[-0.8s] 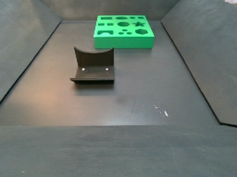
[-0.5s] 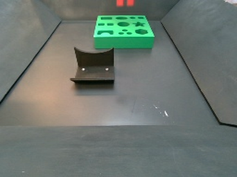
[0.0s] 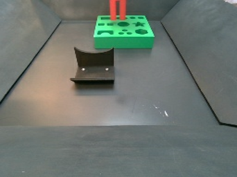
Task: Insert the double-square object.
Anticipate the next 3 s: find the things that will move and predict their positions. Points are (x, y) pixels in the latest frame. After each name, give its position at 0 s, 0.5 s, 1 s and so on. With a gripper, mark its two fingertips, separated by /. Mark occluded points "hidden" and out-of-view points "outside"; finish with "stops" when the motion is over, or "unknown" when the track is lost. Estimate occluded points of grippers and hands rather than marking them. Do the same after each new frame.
red double-square peg: (118, 7) (114, 9) (110, 10) (105, 10) (105, 10) (106, 11) (104, 15)
robot gripper: outside outside outside outside outside (97, 1)/(115, 1) (94, 10)/(113, 10)

